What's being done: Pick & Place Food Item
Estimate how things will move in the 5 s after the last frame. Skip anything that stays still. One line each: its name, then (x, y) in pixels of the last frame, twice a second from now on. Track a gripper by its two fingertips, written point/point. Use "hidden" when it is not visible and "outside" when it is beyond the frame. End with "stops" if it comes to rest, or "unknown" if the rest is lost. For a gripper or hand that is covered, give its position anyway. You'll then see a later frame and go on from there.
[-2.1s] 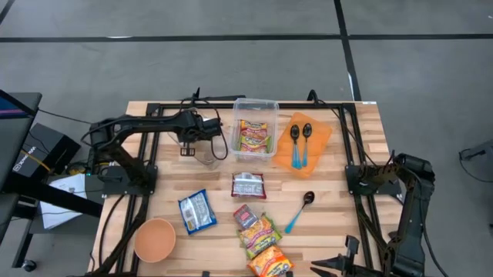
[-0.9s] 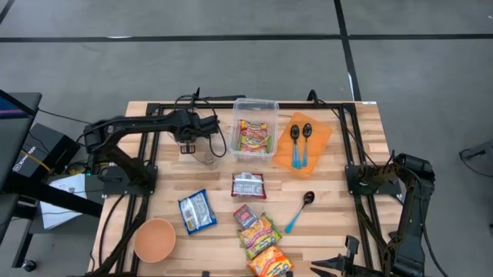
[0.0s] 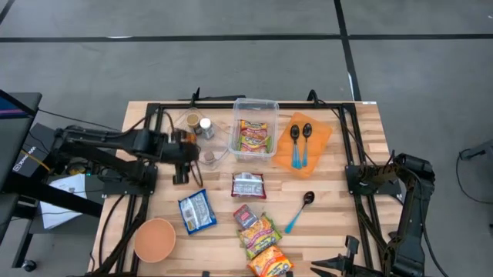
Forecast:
blue ramen packet: (197, 212) (197, 212) (197, 212) (197, 212) (198, 211) (198, 210) (204, 218) (218, 241) (211, 231) (202, 225) (193, 222)
robot's left gripper: (194, 154)/(194, 163) (204, 200)/(202, 210) (213, 210)/(210, 220) (214, 214)/(211, 224) (212, 216)/(208, 226) (212, 214)/(211, 222) (219, 226)/(219, 226) (230, 243)/(230, 243) (212, 217)/(212, 218) (206, 205)/(204, 211) (205, 212)/(202, 219)

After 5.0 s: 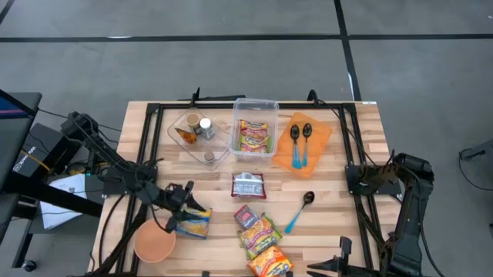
blue ramen packet: (193, 222) (193, 222) (193, 222) (193, 221) (195, 221) (211, 216) (238, 189) (253, 140) (258, 121) stops
robot's left gripper: (205, 212)/(202, 219) (209, 217)/(206, 227) (194, 212)/(192, 223) (193, 213)/(191, 224) (194, 219)/(194, 219) (209, 218)/(209, 218) (237, 186)/(237, 186) (255, 134)/(255, 134) (259, 118)/(259, 118) stops
robot's right gripper: (307, 272)/(308, 267) (306, 270)/(306, 265) (306, 269)/(306, 265) (306, 269)/(306, 265) (306, 269)/(306, 265) (306, 269)/(306, 264) (306, 269)/(306, 265) (308, 269)/(309, 264) (317, 269)/(317, 265) stops

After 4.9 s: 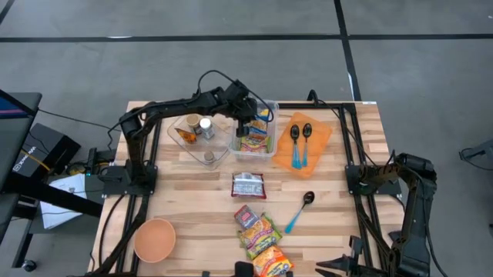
red ramen packet: (248, 185) (248, 185) (248, 185) (248, 185) (248, 185) (248, 185) (248, 185) (249, 184) (250, 185) (237, 196) (224, 209)
robot's left gripper: (256, 120)/(256, 120) (256, 116)/(256, 120) (260, 114)/(260, 121) (251, 156)/(248, 164) (242, 170)/(239, 178) (225, 193)/(223, 199) (234, 193)/(230, 198) (239, 184)/(234, 190) (237, 186)/(237, 187) (229, 186)/(229, 186) (213, 205)/(213, 205)

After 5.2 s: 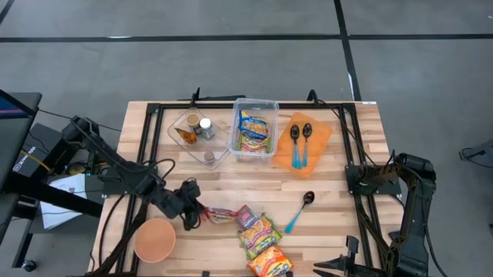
red ramen packet: (220, 215) (216, 206) (216, 202) (216, 203) (216, 203) (216, 202) (228, 187) (240, 172) (251, 152) (257, 132) (254, 138)
robot's left gripper: (208, 210)/(208, 210) (205, 195)/(206, 197) (199, 187)/(202, 196) (211, 192)/(210, 200) (217, 202)/(215, 210) (216, 199)/(215, 207) (218, 203)/(218, 204) (230, 189)/(230, 189) (250, 147)/(250, 147) (256, 132)/(256, 132) (251, 138)/(251, 138)

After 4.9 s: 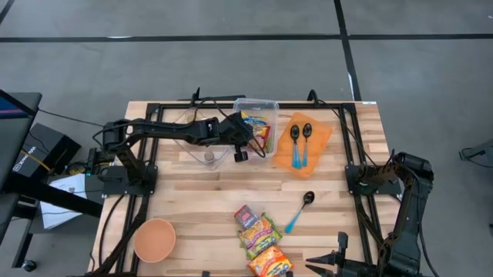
robot's left gripper: (251, 138)/(251, 138) (254, 139)/(254, 140) (256, 134)/(257, 139) (254, 149)/(254, 155) (224, 215)/(220, 222) (241, 206)/(240, 213) (234, 195)/(234, 202) stops
robot's right gripper: (306, 265)/(306, 261) (306, 265)/(306, 261) (306, 265)/(306, 261) (306, 265)/(306, 260) (308, 266)/(308, 262) (308, 265)/(308, 261) (300, 257)/(301, 253) (294, 241)/(295, 237) (295, 219)/(297, 216) (295, 208)/(297, 206) (299, 206)/(301, 204)

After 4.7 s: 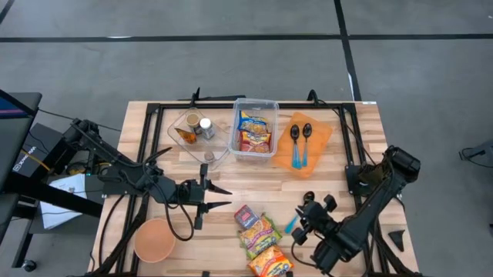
robot's right gripper: (295, 208)/(297, 206) (303, 203)/(306, 202) (299, 202)/(310, 198) (297, 206)/(307, 202) (298, 211)/(308, 207) (300, 207)/(310, 203) (302, 211)/(312, 207) (306, 214)/(316, 208) (308, 213)/(318, 209) (305, 208)/(316, 206) (306, 207)/(316, 205)

